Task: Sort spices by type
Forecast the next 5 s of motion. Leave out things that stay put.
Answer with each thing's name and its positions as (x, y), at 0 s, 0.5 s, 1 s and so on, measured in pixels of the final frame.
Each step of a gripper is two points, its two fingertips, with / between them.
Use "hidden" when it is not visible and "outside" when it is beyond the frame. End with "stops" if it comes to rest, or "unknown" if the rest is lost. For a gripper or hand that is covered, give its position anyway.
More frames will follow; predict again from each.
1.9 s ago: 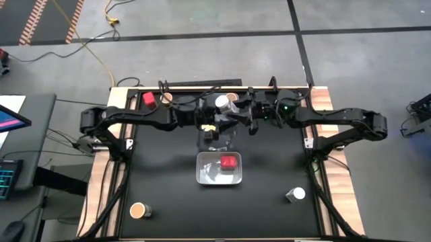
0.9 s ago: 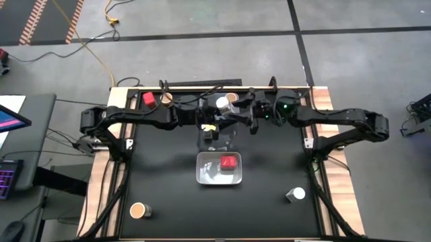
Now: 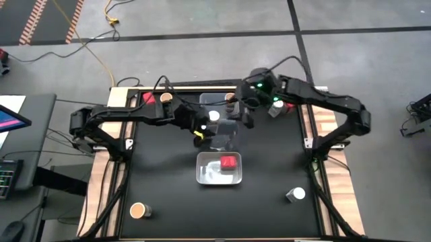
white-capped spice jar: (215, 120) (215, 122) (215, 124) (215, 124) (215, 124) (216, 123) (218, 122) (228, 118) (222, 128) stops
robot's left gripper: (214, 127)/(215, 135) (211, 128)/(211, 136) (209, 129)/(210, 137) (209, 129)/(210, 137) (210, 128)/(211, 137) (210, 127)/(211, 136) (211, 125)/(212, 136) (208, 124)/(209, 135) (191, 120)/(192, 131) stops
robot's right gripper: (227, 119)/(226, 103) (210, 132)/(207, 116) (208, 132)/(206, 120) (209, 132)/(207, 120) (210, 131)/(208, 120) (210, 130)/(209, 121) (214, 128)/(213, 119) (227, 123)/(227, 115) (220, 130)/(220, 122) stops

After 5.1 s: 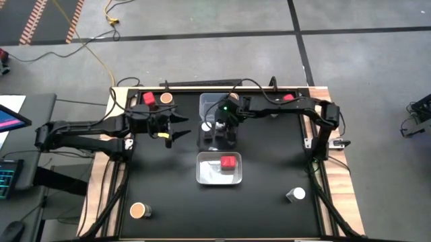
robot's right gripper: (218, 132)/(218, 123) (217, 133)/(217, 125) (217, 135)/(217, 127) (217, 134)/(217, 125) (217, 135)/(217, 126) (217, 134)/(217, 125) (217, 135)/(218, 125) (217, 135)/(217, 121) (226, 124)/(228, 110) (247, 133)/(251, 121) (261, 133)/(266, 122)

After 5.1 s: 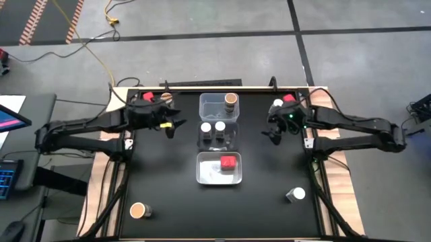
robot's left gripper: (182, 111)/(187, 120) (174, 96)/(181, 103) (176, 97)/(184, 104) (176, 97)/(186, 107) (187, 119)/(192, 132) stops
robot's right gripper: (261, 133)/(266, 122) (257, 134)/(264, 124) (257, 134)/(263, 124) (256, 119)/(264, 111) (267, 94)/(276, 87) (281, 89)/(292, 85) (280, 95)/(291, 90) (279, 93)/(290, 89) (283, 104)/(293, 99) stops

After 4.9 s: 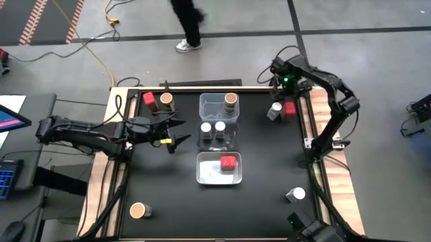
white-capped spice jar: (274, 112) (274, 112) (274, 112) (273, 112) (273, 112) (272, 112) (272, 112) (273, 112) (256, 117) (238, 126) (229, 130)
robot's right gripper: (285, 104)/(296, 100) (285, 106)/(297, 103) (282, 106)/(294, 104) (283, 109)/(294, 105) (274, 97)/(285, 94) (267, 109)/(276, 102) (270, 115)/(277, 108) (273, 115)/(278, 109) (263, 109)/(268, 102) (242, 131)/(243, 122) (233, 137)/(234, 128)

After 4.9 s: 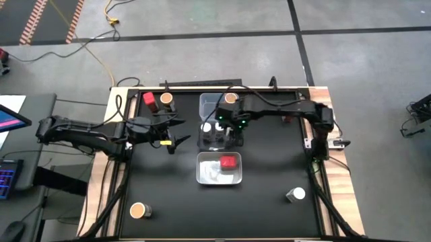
robot's left gripper: (186, 122)/(191, 136) (186, 122)/(191, 136) (186, 121)/(191, 136) (186, 122)/(191, 136) (186, 122)/(191, 136) (186, 122)/(191, 136) (186, 122)/(191, 136) (186, 122)/(191, 136) (186, 122)/(191, 136) (180, 119)/(187, 133) (165, 146)/(178, 154)
robot's right gripper: (233, 136)/(234, 127) (230, 136)/(231, 128) (230, 135)/(231, 126) (229, 135)/(229, 126) (229, 136)/(230, 127) (229, 136)/(229, 127) (230, 137)/(230, 126) (235, 129)/(236, 118) (253, 125)/(258, 115) (263, 134)/(268, 126) (259, 130)/(264, 121)

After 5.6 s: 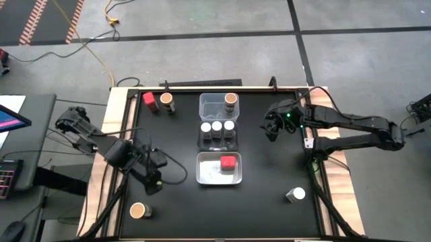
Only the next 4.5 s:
orange-capped spice jar: (141, 210) (141, 210) (141, 210) (141, 210) (141, 210) (141, 210) (147, 205) (162, 179) (175, 134) (193, 95)
robot's left gripper: (157, 165)/(161, 182) (152, 175)/(148, 193) (149, 202)/(142, 221) (145, 202)/(139, 221) (143, 202)/(137, 220) (143, 204)/(135, 219) (142, 203)/(138, 217) (161, 182)/(169, 191) (168, 135)/(178, 144) (186, 82)/(192, 92)

